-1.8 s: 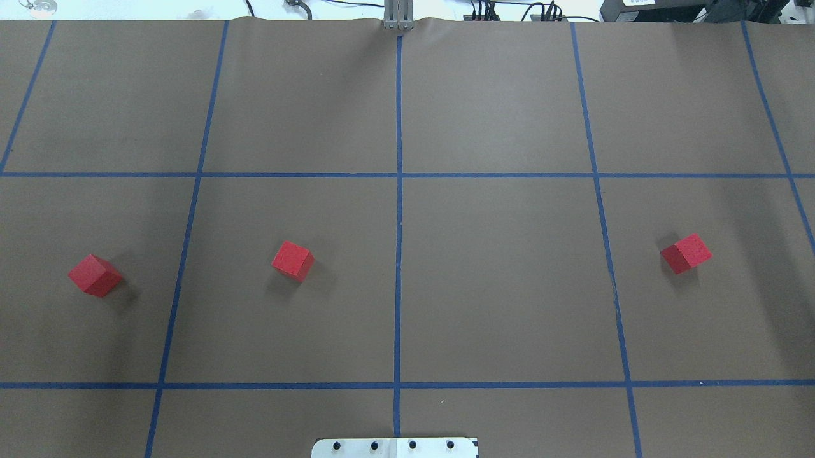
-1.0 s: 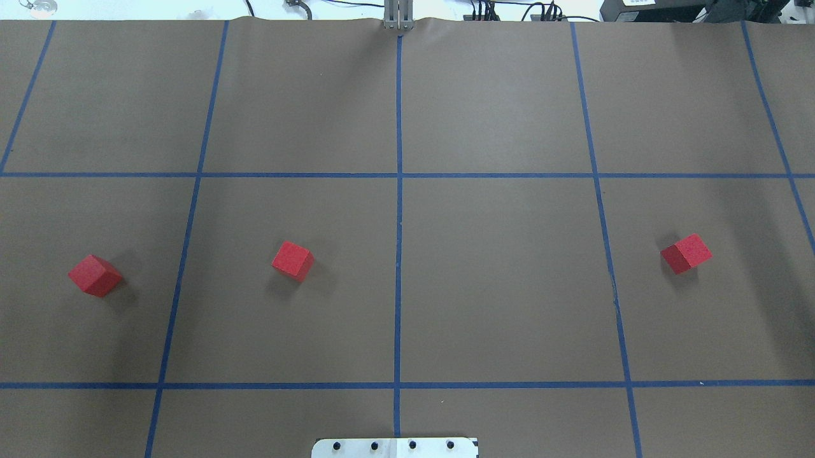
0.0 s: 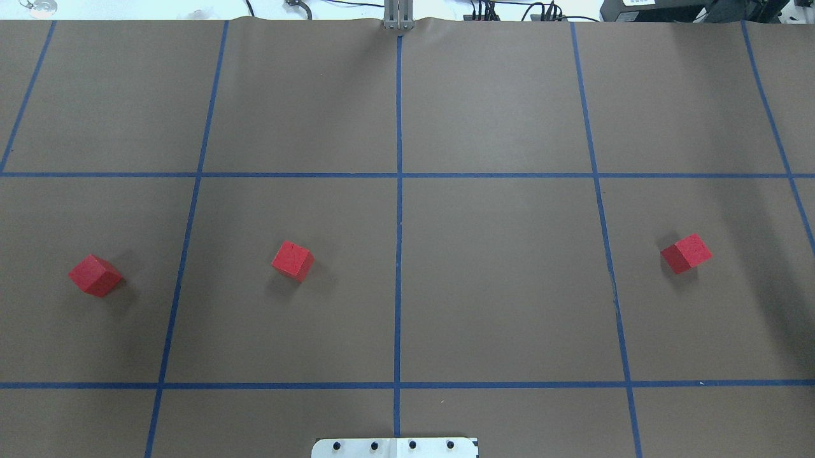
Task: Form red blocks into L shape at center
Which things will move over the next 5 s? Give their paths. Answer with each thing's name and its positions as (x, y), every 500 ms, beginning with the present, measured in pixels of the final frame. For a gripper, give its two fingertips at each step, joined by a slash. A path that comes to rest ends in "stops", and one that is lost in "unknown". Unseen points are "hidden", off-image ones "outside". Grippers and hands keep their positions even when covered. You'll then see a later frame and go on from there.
red block: (685, 253) (685, 253) (685, 253) (685, 253) (685, 253) (685, 253) (683, 253) (679, 252) (619, 218) (507, 222) (441, 248)
robot's right gripper: outside (781, 152)/outside (714, 191)/(750, 178) (679, 238)/(717, 225) (670, 260)/(708, 246) (672, 263)/(705, 251) (670, 262)/(701, 250) (667, 258)/(688, 249) (608, 220)/(632, 215) (493, 213)/(521, 213) (399, 244)/(428, 245)

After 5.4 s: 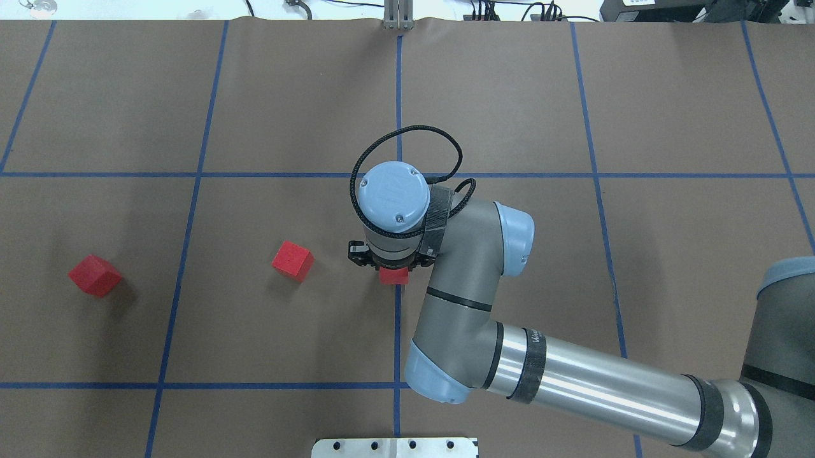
robot's left gripper: outside outside outside outside outside (24, 106)/(60, 129) (168, 165)/(205, 183) (250, 223)/(291, 242) (275, 252)/(316, 271) stops
robot's right gripper: (373, 263)/(402, 264) (374, 272)/(403, 272) (374, 272)/(403, 272) (362, 267)/(412, 269) (378, 214)/(431, 219) (490, 143)/(542, 143) (628, 116)/(675, 107) (697, 124)/(742, 111) stops

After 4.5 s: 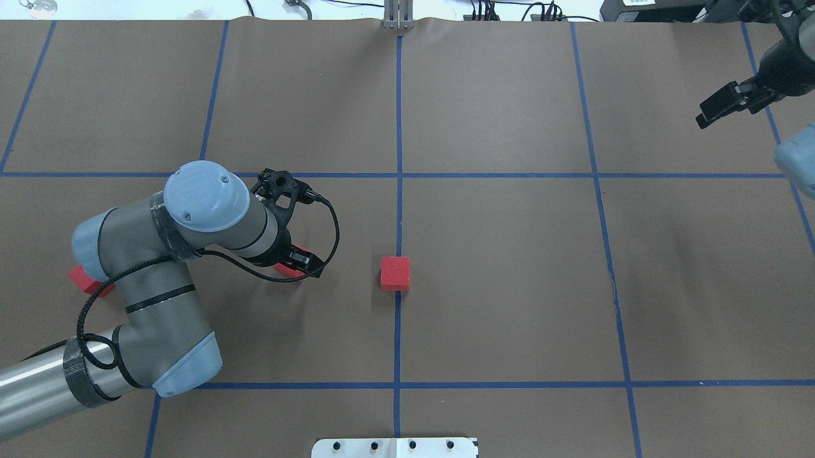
red block: (293, 261) (293, 261) (293, 261) (295, 258) (310, 244) (350, 220) (394, 218) (400, 238) (398, 243) stops
robot's left gripper: (272, 253)/(314, 272) (274, 254)/(312, 271) (280, 257)/(308, 269) (282, 256)/(307, 267) (292, 237)/(318, 246) (343, 207)/(372, 213) (384, 215)/(412, 217) (391, 237)/(419, 239) (387, 241)/(414, 242) (387, 246)/(415, 246) (390, 250)/(417, 251)

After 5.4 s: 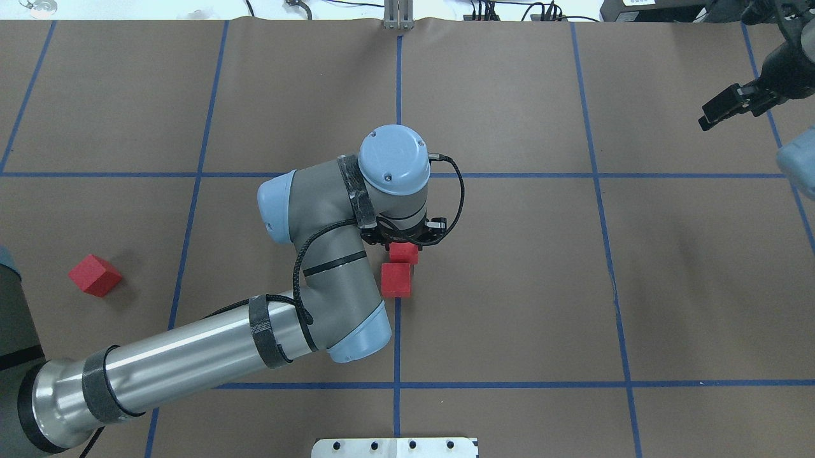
robot's left gripper: (392, 246)/(420, 247) (381, 246)/(409, 246) (381, 253)/(409, 253) (382, 256)/(410, 256) (383, 258)/(411, 258) (383, 259)/(411, 259) (383, 259)/(411, 259) (383, 259)/(411, 259) (382, 259)/(411, 259) (377, 258)/(417, 258) (364, 247)/(414, 250)

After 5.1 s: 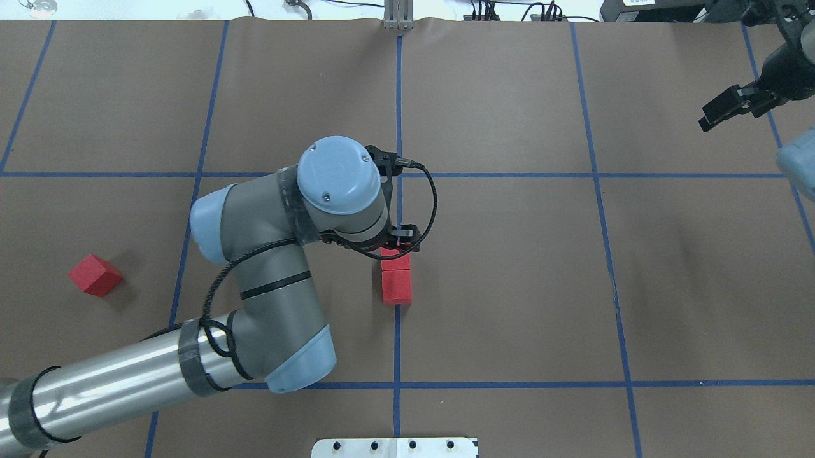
red block: (96, 276) hidden (96, 276) (96, 276) (96, 276) (96, 276) (96, 276) (96, 276) (97, 276) (99, 276) (132, 258)
robot's left gripper: (350, 244)/(400, 250) (221, 226)/(267, 245) (108, 217)/(143, 248) (59, 234)/(94, 263) (61, 240)/(98, 262) (72, 251)/(106, 275) (80, 263)/(113, 288) (73, 271)/(104, 298) (78, 276)/(104, 297) (84, 279)/(103, 294) (109, 266)/(126, 281)

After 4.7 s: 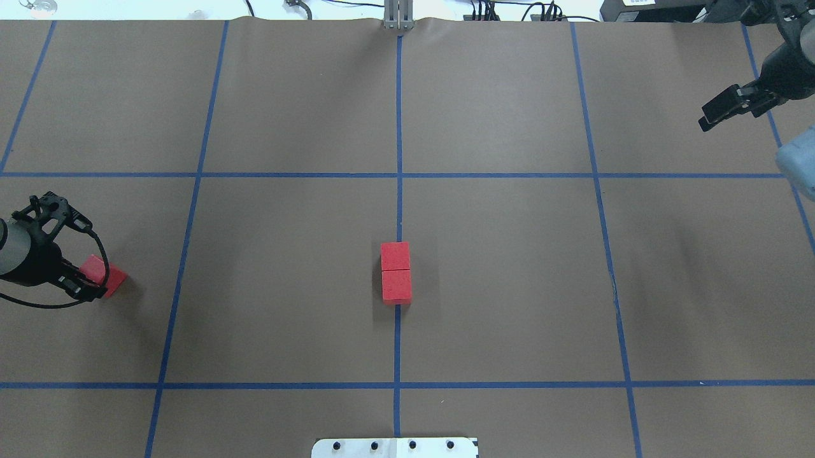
red block: (101, 276) (151, 247) (198, 223) (239, 209) (259, 206) (278, 204) (314, 227) (338, 244) (355, 253) (365, 259) (365, 262)
robot's left gripper: (87, 278)/(105, 293) (129, 254)/(146, 270) (190, 218)/(207, 235) (225, 207)/(239, 226) (253, 202)/(265, 222) (266, 195)/(273, 220) (299, 217)/(301, 244) (345, 232)/(345, 259) (354, 242)/(353, 268) (355, 248)/(354, 275) (356, 253)/(355, 279)

